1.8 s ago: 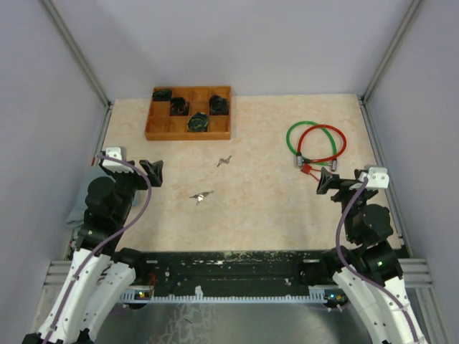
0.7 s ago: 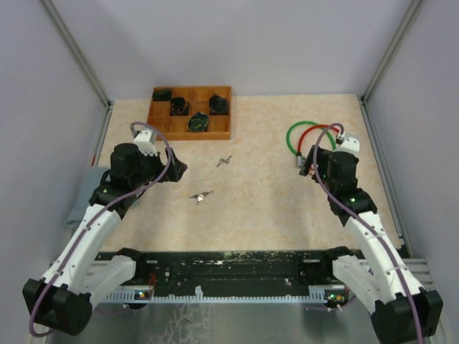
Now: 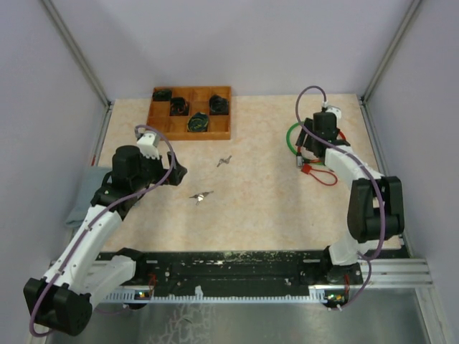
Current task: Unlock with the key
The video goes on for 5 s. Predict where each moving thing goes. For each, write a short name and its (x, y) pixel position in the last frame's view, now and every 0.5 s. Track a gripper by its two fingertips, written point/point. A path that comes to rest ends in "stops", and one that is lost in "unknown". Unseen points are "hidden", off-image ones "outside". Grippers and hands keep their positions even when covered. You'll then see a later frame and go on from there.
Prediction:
red cable lock: (321, 145) (321, 145) (319, 146) (295, 142) (247, 157) (224, 164) (211, 166) (200, 162) (178, 149) (162, 139) (160, 142)
robot's left gripper: (164, 167)/(186, 170) (164, 167)/(185, 170) (165, 167)/(186, 171) (173, 169)/(192, 171) (183, 174)/(197, 171) (197, 183)/(205, 176) (207, 184)/(212, 179) (204, 177)/(205, 177) (181, 156)/(182, 155) (163, 154)/(164, 153) (162, 155)/(164, 155)
robot's right gripper: (301, 141)/(318, 147) (296, 148)/(306, 151) (298, 150)/(299, 150) (280, 145)/(282, 144) (236, 172)/(238, 170) (212, 186)/(214, 184) (206, 188)/(208, 187) (204, 190)/(209, 184) (222, 175)/(232, 166) (209, 190)/(217, 181) (201, 196)/(205, 191)

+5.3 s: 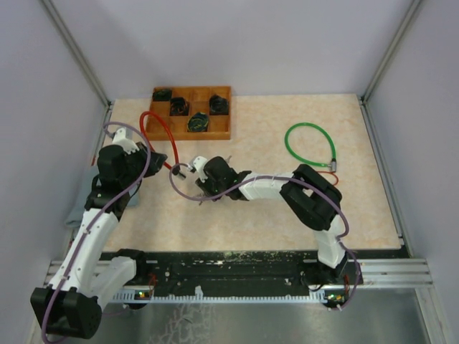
red cable lock: (161, 143) (170, 147) (183, 160) (186, 167) (198, 173) (210, 178) stops
bunch of silver keys: (202, 197) (229, 197) (228, 197) (227, 197) (232, 198) (242, 191) (241, 190) (235, 188) (230, 187) (226, 186) (227, 183)
robot's left gripper: (163, 156)/(165, 156) (171, 159)/(173, 159) (182, 169)/(183, 169) (185, 175)/(186, 174) (196, 180)/(197, 180) (209, 185)/(209, 184) (201, 188)/(208, 183) (189, 177)/(201, 172) (210, 185)/(216, 180) (221, 184)/(223, 181) (224, 179)/(224, 179)
robot's right gripper: (207, 195)/(209, 191) (240, 196)/(244, 191) (232, 196)/(238, 190) (227, 197)/(232, 191) (238, 199)/(238, 199) (246, 189)/(246, 189) (246, 189)/(246, 189) (237, 187)/(238, 186) (233, 186)/(233, 186) stops

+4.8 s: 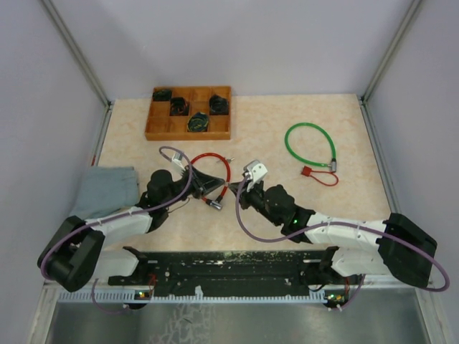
bunch of silver keys: (227, 185) (225, 179) (221, 174) (219, 176) (219, 178) (218, 178) (219, 179) (222, 179) (224, 182) (225, 185) (225, 187)
robot's left gripper: (224, 181)/(224, 181) (222, 175)/(222, 175) (217, 167)/(217, 167) (215, 169)/(215, 169) (216, 171)/(216, 171) (217, 171)/(217, 171) (213, 170)/(217, 168) (210, 166)/(217, 167) (219, 165)/(223, 169) (225, 169)/(227, 172) (226, 170)/(227, 171)
robot's right gripper: (230, 185)/(230, 184) (229, 189)/(235, 185) (226, 189)/(237, 175) (216, 187)/(223, 175) (213, 181)/(218, 174) (215, 180)/(219, 174) (217, 181)/(218, 180) (221, 176)/(222, 175) (222, 181)/(222, 180) (223, 179)/(223, 178) (222, 184)/(222, 182)

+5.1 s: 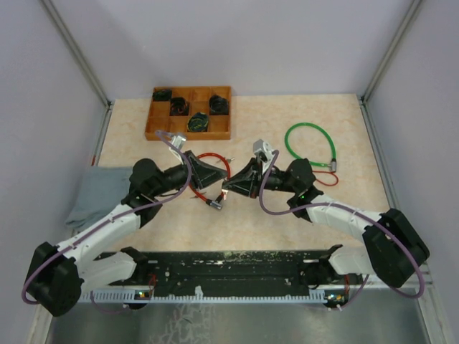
bunch of silver keys: (225, 188) (225, 183) (221, 181) (218, 179) (219, 178) (220, 181) (220, 182) (220, 183) (218, 184) stops
robot's left gripper: (227, 172)/(227, 172) (223, 171)/(223, 171) (218, 171)/(218, 171) (214, 167)/(214, 167) (216, 166)/(216, 166) (217, 167)/(217, 167) (217, 169)/(217, 169) (216, 170)/(216, 170) stops
robot's right gripper: (222, 184)/(222, 183) (224, 187)/(226, 178) (231, 182)/(236, 174) (228, 177)/(233, 170) (220, 177)/(223, 172) (220, 176)/(221, 172) (218, 176)/(219, 174) (217, 177)/(217, 176) (216, 179)/(216, 178) stops

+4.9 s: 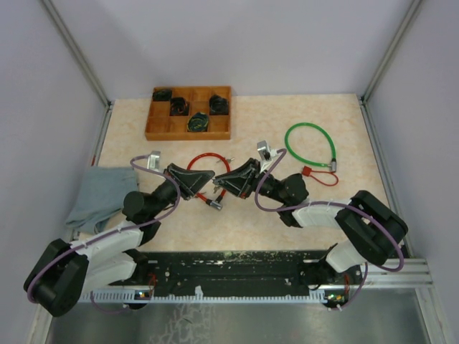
bunch of silver keys: (216, 186) (215, 186) (214, 186) (213, 186) (220, 185) (227, 187) (232, 190) (234, 193) (234, 195) (235, 198) (235, 201)
small pair of silver keys: (225, 161) (225, 161) (225, 161) (225, 161) (225, 161) (225, 161) (225, 161) (225, 161) (225, 161) (233, 164) (241, 167)
robot's left gripper: (213, 171)/(213, 171) (211, 171)/(211, 171) (210, 171)/(210, 171) (210, 171)/(210, 171) (206, 166)/(212, 167) (191, 183)/(207, 177) (186, 199)/(204, 192) (193, 201)/(209, 194) (200, 203)/(211, 195) (206, 203)/(211, 199) (207, 196)/(207, 196)
robot's right gripper: (213, 180)/(214, 178) (213, 181)/(214, 179) (212, 182)/(213, 180) (212, 181)/(213, 181) (220, 181)/(220, 181) (229, 184)/(230, 184) (233, 186)/(233, 186) (234, 191)/(234, 191) (231, 192)/(232, 192) (235, 194)/(235, 194) (234, 199)/(235, 198)

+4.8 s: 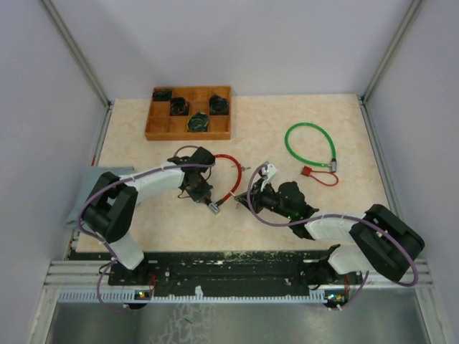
bunch of silver keys: (237, 199) (231, 204) (226, 210) (227, 209) (229, 209) (231, 210) (231, 210) (228, 211) stops
robot's left gripper: (207, 200)/(207, 200) (205, 191)/(205, 191) (208, 189)/(208, 189) (207, 192)/(207, 192) (207, 196)/(213, 191) (206, 199)/(214, 194) (210, 198)/(214, 195) (209, 199)/(211, 196) (209, 196)/(211, 193) stops
robot's right gripper: (236, 197)/(236, 197) (229, 199)/(230, 199) (225, 206)/(225, 206) (227, 206)/(227, 206) (229, 206)/(230, 206) (231, 208)/(231, 207) (231, 208)/(232, 208) (228, 209)/(228, 209) stops

